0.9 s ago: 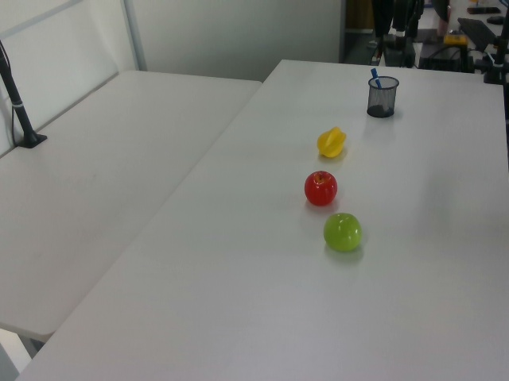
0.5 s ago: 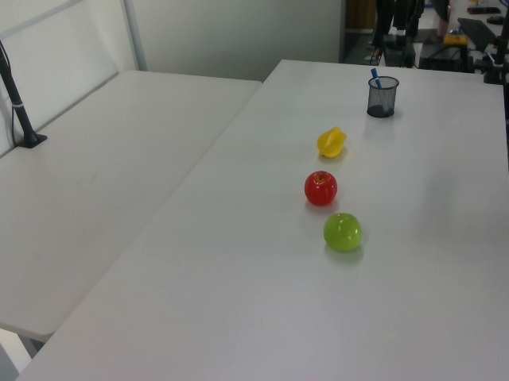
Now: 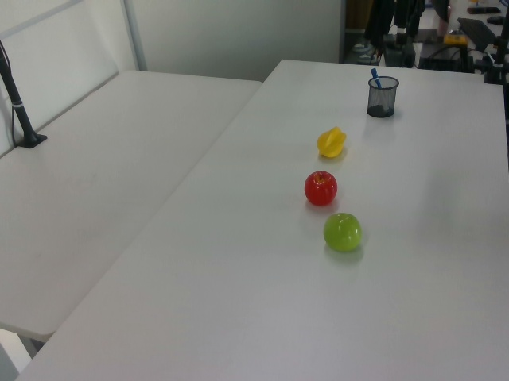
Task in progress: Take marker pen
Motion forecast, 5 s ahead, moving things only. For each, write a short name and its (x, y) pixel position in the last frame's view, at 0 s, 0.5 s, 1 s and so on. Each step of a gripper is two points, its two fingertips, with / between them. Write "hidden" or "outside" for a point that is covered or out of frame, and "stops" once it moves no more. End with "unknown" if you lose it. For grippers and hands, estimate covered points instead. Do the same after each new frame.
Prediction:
gripper: (411, 34)/(400, 44) (412, 32)/(400, 41) (398, 21)/(382, 30) (386, 37)/(367, 46) (387, 47)/(368, 51) (389, 57)/(372, 60) (387, 61)/(371, 64) (382, 67)/(366, 70) (377, 69)/(370, 71) stops

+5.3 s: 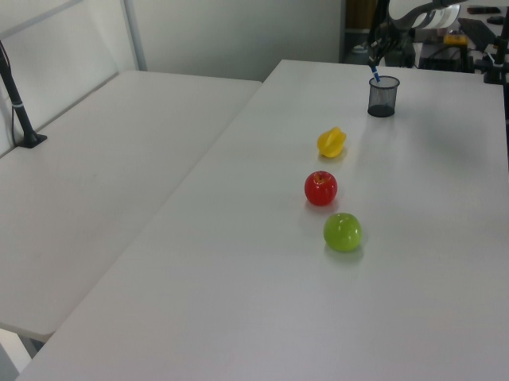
blue and white marker pen: (380, 85) (377, 56) (366, 44) (378, 72) (389, 114) (390, 146) (394, 165) (397, 176) (398, 180) stops
gripper: (373, 62)/(370, 63) (373, 31)/(369, 32) (360, 17)/(357, 18) (363, 46)/(360, 47) (366, 96)/(365, 98) (363, 133)/(362, 136) (364, 157)/(363, 160) (371, 167)/(371, 171) (372, 162)/(370, 175) (365, 113)/(355, 129) (385, 61)/(373, 73)

